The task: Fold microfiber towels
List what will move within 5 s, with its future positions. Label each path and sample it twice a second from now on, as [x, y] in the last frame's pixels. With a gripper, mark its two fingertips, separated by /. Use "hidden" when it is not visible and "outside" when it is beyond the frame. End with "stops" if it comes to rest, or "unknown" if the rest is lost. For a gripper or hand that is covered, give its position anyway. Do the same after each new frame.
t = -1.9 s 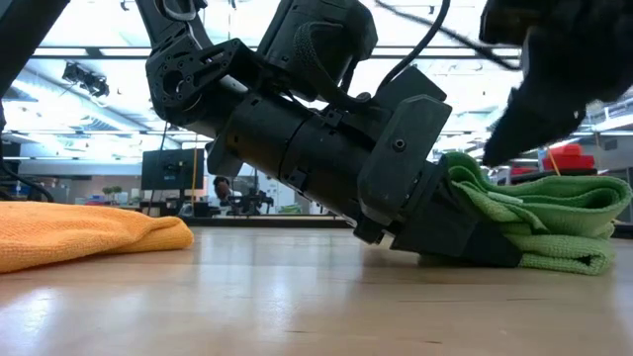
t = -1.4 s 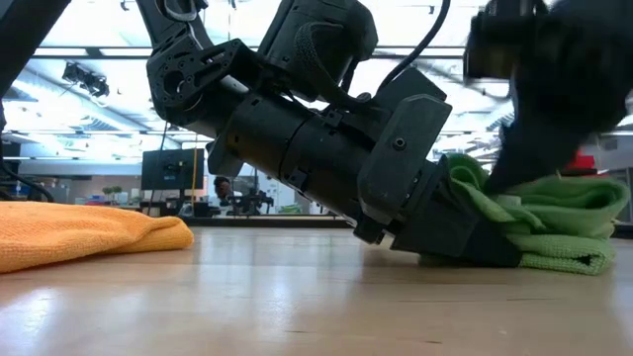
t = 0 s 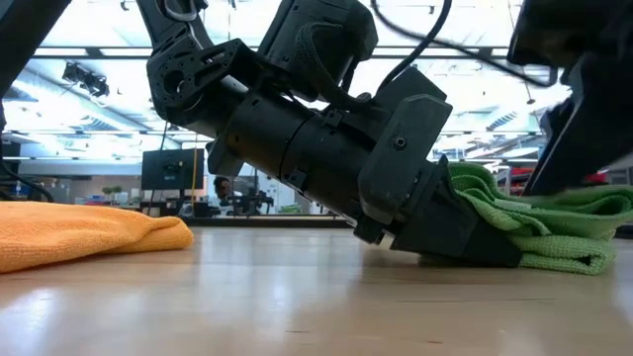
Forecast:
green microfiber towel: [526, 224] [526, 223] [521, 223] [518, 223] [518, 223] [518, 223] [516, 225] [512, 227] [500, 213] [481, 170] [451, 138]
robot's left gripper: [511, 269]/[513, 269] [511, 270]/[513, 270] [495, 270]/[500, 270] [407, 237]/[398, 243] [485, 130]/[474, 170] [522, 179]/[495, 244] [487, 202]/[457, 254] [462, 250]/[445, 274] [458, 206]/[457, 209] [451, 184]/[450, 187] [423, 116]/[422, 118]
robot's right gripper: [539, 189]/[527, 198] [518, 170]/[512, 184] [531, 169]/[525, 177] [512, 155]/[508, 161] [532, 174]/[527, 172] [541, 170]/[535, 169] [542, 168]/[535, 168] [539, 157]/[532, 159] [541, 79]/[533, 95] [550, 89]/[543, 101] [554, 54]/[546, 72]

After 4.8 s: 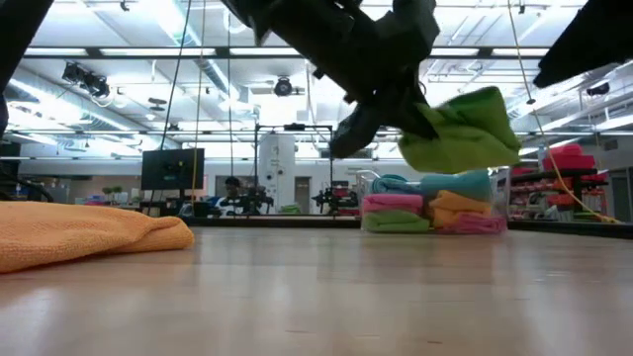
green microfiber towel: [462, 134] [434, 143] [405, 151] [400, 164] [401, 172] stops
robot's left gripper: [438, 133]/[437, 135] [407, 105]/[406, 107] [398, 137]/[398, 139] [385, 162]/[384, 166] [399, 162]/[398, 172] [404, 132]/[404, 133] [410, 110]/[409, 109] [350, 202]/[349, 202] [230, 244]/[225, 247] [45, 170]/outside [21, 228]/outside
robot's right gripper: [542, 71]/[537, 86] [548, 53]/[541, 69] [538, 61]/[535, 74] [542, 58]/[538, 73] [546, 55]/[540, 72] [554, 50]/[547, 68] [561, 52]/[552, 70] outside outside/[618, 59] [606, 32]/[578, 64] [600, 33]/[574, 65]

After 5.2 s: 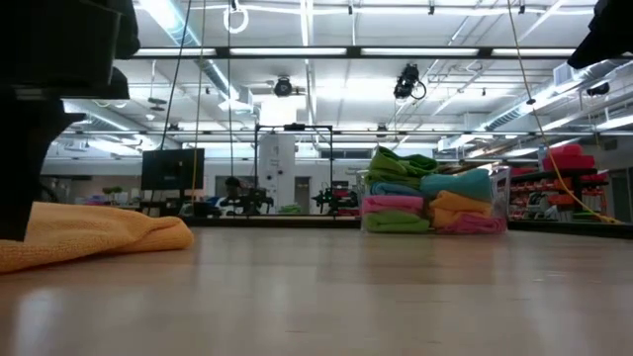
orange microfiber towel: [71, 233] [71, 214] [74, 192] [80, 169] [89, 164] [109, 170] [156, 203] [203, 235] [309, 224] [321, 229] [321, 229]
robot's left gripper: [1, 246]/outside [8, 264]/[4, 266] [84, 96]/[83, 96] [96, 75]/[95, 75] [133, 63]/[131, 62] [232, 43]/[231, 43] [271, 64]/[270, 64] [339, 150]/[340, 150] [372, 157]/[373, 157] [339, 159]/[337, 162] [288, 169]/[277, 172]
robot's right gripper: [600, 33]/[574, 65] [592, 13]/[564, 50] [531, 38]/[509, 63] [418, 140]/[407, 132] [286, 119]/[282, 112] [279, 91]/[270, 83] [298, 118]/[285, 121] [534, 152]/[492, 161] [604, 104]/[560, 120] [520, 94]/[507, 104] [471, 90]/[467, 97]

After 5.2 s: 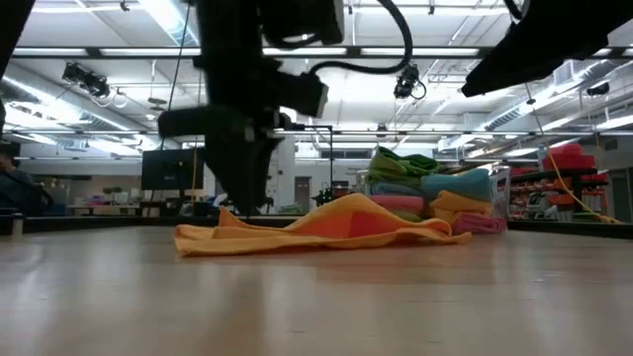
orange microfiber towel: [321, 229] [321, 229] [321, 229] [318, 233] [316, 234] [316, 234] [316, 234] [316, 234] [314, 235] [280, 246] [274, 253]
robot's left gripper: [258, 202]/[247, 210] [238, 207]/[226, 219] [234, 223]/[230, 227] [273, 177]/[270, 177] [230, 221]/[210, 224] [188, 207]/[160, 225] [190, 213]/[172, 230] [194, 226]/[178, 240] [183, 231]/[182, 232] [127, 245]/[126, 245] [140, 191]/[115, 190]
robot's right gripper: [469, 83]/[464, 92] [457, 89]/[456, 97] [457, 89]/[455, 97] [457, 89]/[455, 97] [458, 89]/[456, 97] [458, 89]/[456, 97] [457, 89]/[456, 97] [457, 89]/[456, 97] [458, 89]/[456, 97] [442, 174]/[442, 175] [407, 228]/[407, 220]

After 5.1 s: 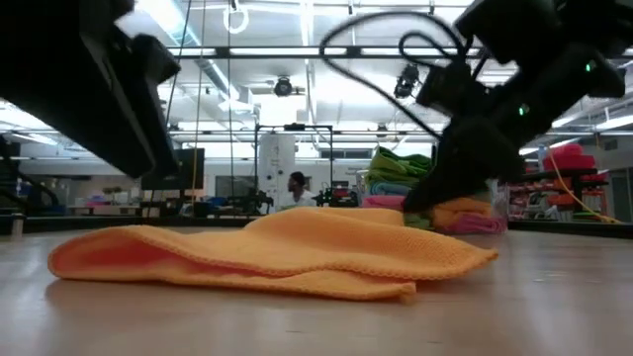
orange microfiber towel: [275, 254] [275, 254] [257, 247] [240, 240] [224, 245] [210, 258] [196, 270] stops
robot's left gripper: [161, 176]/[134, 176] [205, 226]/[160, 267] [189, 241]/[164, 264] [154, 189]/[153, 190] [92, 174]/[90, 174] [22, 161]/[15, 162] outside [146, 155]/[115, 165] [208, 184]/[180, 194] [302, 161]/[303, 166] [298, 214]/[294, 227]
robot's right gripper: [404, 213]/[405, 206] [401, 172]/[402, 173] [405, 171]/[406, 174] [408, 169]/[407, 173] [408, 168]/[407, 173] [410, 167]/[409, 172] [411, 166]/[411, 173] [411, 167]/[410, 173] [411, 166]/[410, 172] [403, 162]/[405, 164] [404, 164]/[408, 168]

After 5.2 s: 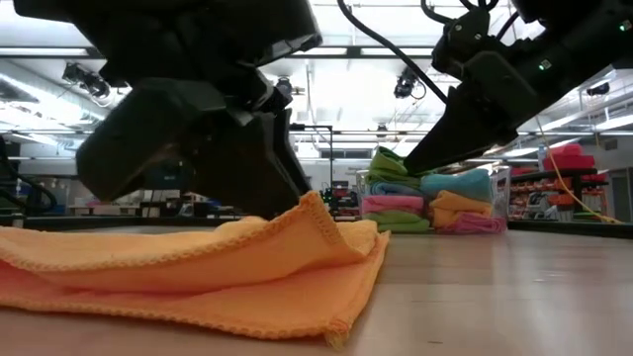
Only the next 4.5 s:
orange microfiber towel: [193, 273] [193, 273] [203, 277] [242, 272] [280, 266] [312, 262] [312, 262] [312, 262] [316, 259] [323, 255]
robot's left gripper: [317, 217]/[314, 231] [264, 229]/[256, 242] [239, 256]/[227, 268] [337, 246]/[338, 251] [313, 179]/[313, 182] [281, 197]/[280, 199] [246, 180]/[245, 181] [251, 181]/[251, 181] [250, 183]/[249, 184] [237, 203]/[238, 204]
robot's right gripper: [406, 166]/[410, 169] [407, 166]/[410, 170] [406, 165]/[409, 169] [408, 156]/[410, 164] [407, 199]/[415, 203] [396, 204]/[407, 210] [378, 201]/[394, 209] [374, 231]/[393, 236] [372, 237]/[385, 239] [383, 235]/[383, 236]

